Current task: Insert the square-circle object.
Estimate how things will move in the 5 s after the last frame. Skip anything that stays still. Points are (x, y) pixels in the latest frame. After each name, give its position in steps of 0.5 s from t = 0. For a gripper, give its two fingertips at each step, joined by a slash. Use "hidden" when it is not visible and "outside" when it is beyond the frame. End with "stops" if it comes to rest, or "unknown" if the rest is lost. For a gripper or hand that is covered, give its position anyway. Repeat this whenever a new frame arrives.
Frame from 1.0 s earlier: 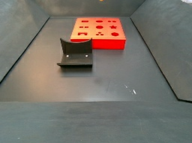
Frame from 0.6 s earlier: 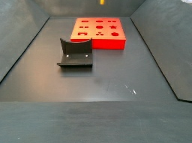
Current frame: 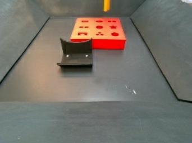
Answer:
yellow two-pronged square-circle peg: (107, 5) (107, 8) (106, 8) (106, 7) (111, 8) (112, 9) (115, 9) (115, 10) (115, 10) (114, 12) (115, 14)
robot gripper: outside outside outside outside outside outside outside outside outside (116, 5)/(115, 2) (116, 9)/(116, 6)

